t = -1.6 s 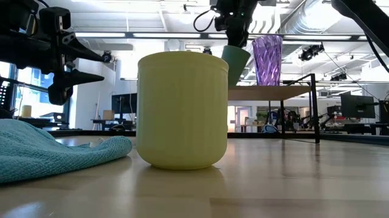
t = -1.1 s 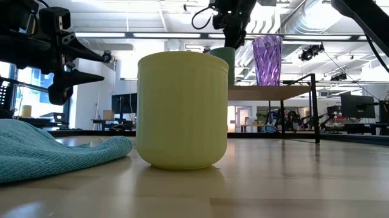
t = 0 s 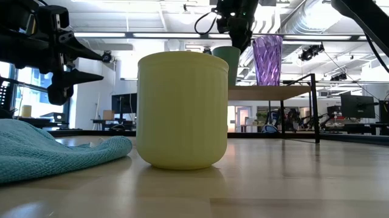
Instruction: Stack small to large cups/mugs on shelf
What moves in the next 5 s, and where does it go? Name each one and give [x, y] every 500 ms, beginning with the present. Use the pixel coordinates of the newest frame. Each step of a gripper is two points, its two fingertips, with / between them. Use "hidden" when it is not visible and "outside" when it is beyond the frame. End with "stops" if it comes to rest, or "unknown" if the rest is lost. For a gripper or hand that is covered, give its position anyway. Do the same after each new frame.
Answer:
robot's left gripper: [103, 77]/[103, 61] [103, 77]/[103, 61] [103, 78]/[103, 61] [103, 78]/[103, 61] [103, 78]/[103, 61] [103, 78]/[103, 61] [103, 78]/[103, 61] [103, 56]/[100, 37] [95, 48]/[87, 25] [102, 40]/[93, 14] [144, 56]/[138, 30]
robot's right gripper: [231, 67]/[233, 69] [231, 67]/[232, 69] [231, 67]/[232, 68] [230, 66]/[231, 68] [229, 65]/[231, 68] [228, 50]/[231, 54] outside/[236, 8] outside outside outside outside

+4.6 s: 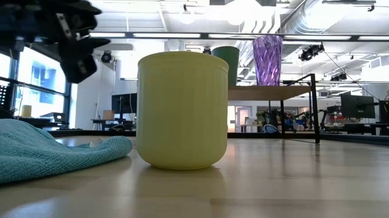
yellow mug: [182, 110] [182, 110] [182, 110] [182, 110] [182, 110] [182, 110] [182, 110] [170, 108] [167, 103] [205, 82] [201, 96]
robot's left gripper: [110, 41]/[102, 15] [149, 59]/[143, 34] [173, 60]/[170, 33] [203, 57]/[201, 35] [164, 46]/[144, 14] [175, 41]/[156, 10] [179, 57]/[158, 24] [177, 89]/[158, 64] [154, 103]/[147, 99] [211, 69]/[210, 69] [216, 85]/[216, 85]

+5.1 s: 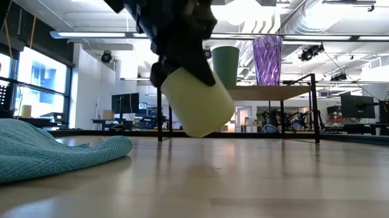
yellow mug: [198, 101] [193, 104] [185, 113] [199, 115] [201, 118] [201, 118] [201, 118] [202, 117] [205, 116] [208, 114] [208, 116]
robot's left gripper: [212, 90]/[212, 89] [206, 94]/[207, 92] [194, 103]/[199, 96] [204, 96]/[213, 83] [226, 65]/[234, 47] [219, 68]/[213, 67] [216, 91]/[210, 92] [217, 102]/[211, 104] [211, 116]/[211, 116] [206, 117]/[207, 116] [207, 116]/[208, 115]

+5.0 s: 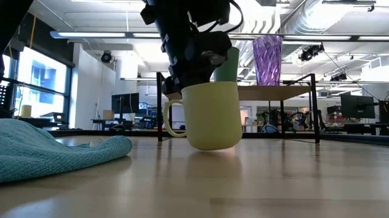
yellow mug: [208, 116] [210, 119] [210, 119] [210, 119] [210, 119] [216, 119] [226, 118] [213, 115] [205, 96] [201, 72] [202, 50]
robot's left gripper: [207, 116]/[208, 115] [207, 116]/[214, 112] [230, 85]/[229, 81] [230, 93]/[222, 94] [243, 91]/[233, 95] [245, 102]/[235, 107] [242, 102]/[242, 103] [220, 99]/[220, 99] [211, 84]/[211, 84] [204, 65]/[204, 65] [197, 44]/[197, 44]

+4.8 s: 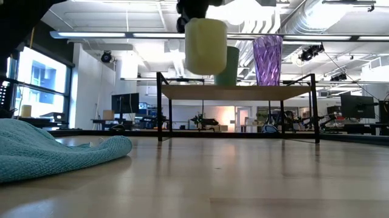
yellow mug: [205, 47] [196, 56] [190, 64] [189, 68] [188, 71] stops
robot's left gripper: [204, 44]/[204, 44] [192, 50]/[192, 50] [186, 58]/[186, 58] [183, 61]/[183, 61] [184, 65]/[184, 65] stops

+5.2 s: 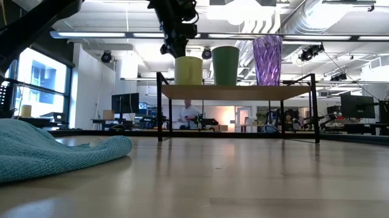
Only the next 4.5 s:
robot's left gripper: [184, 67]/[185, 66] [185, 66]/[185, 66] [184, 67]/[185, 66] [182, 68]/[185, 66] [183, 67]/[186, 66] [187, 66]/[190, 63] [191, 17]/[194, 12] outside outside outside

